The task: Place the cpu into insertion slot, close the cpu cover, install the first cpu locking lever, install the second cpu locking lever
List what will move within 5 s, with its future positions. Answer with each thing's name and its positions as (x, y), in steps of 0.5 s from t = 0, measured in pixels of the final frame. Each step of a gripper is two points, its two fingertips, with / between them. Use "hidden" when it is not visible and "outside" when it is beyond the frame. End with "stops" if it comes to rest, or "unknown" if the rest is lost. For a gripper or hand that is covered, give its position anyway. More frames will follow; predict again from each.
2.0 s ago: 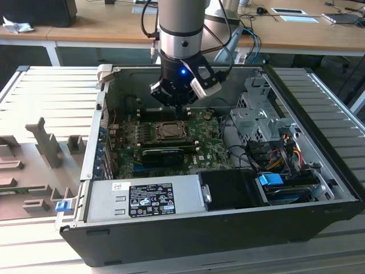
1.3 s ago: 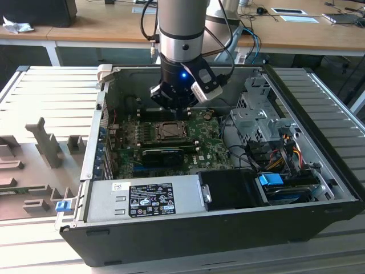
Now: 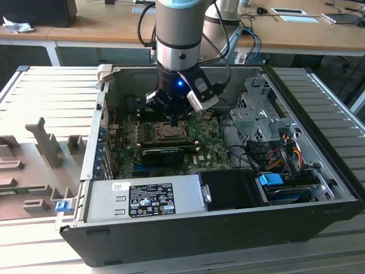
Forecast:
gripper: (175, 129)/(175, 129) (175, 130)/(175, 130) (175, 130)/(175, 130) (174, 130)/(174, 130) (174, 130)/(174, 130) (174, 130)/(174, 130) (174, 130)/(174, 130) (173, 134)/(172, 135) stops

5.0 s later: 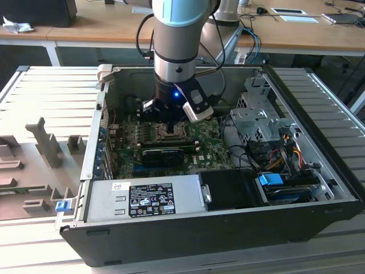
gripper: (171, 136)/(171, 136) (169, 137)/(169, 137) (170, 139)/(169, 139) (169, 140)/(169, 140) (168, 138)/(168, 138) (166, 139)/(166, 139) (166, 140)/(166, 140) (166, 141)/(166, 141) (166, 142)/(166, 142) (165, 143)/(165, 143) (163, 145)/(163, 145)

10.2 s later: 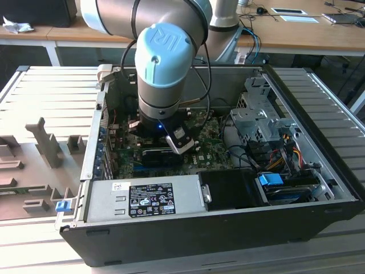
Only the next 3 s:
gripper: (157, 146)/(157, 146) (155, 145)/(155, 145) (155, 144)/(155, 144) (155, 144)/(155, 144) (155, 145)/(155, 145) (155, 143)/(155, 143) (155, 137)/(155, 137)

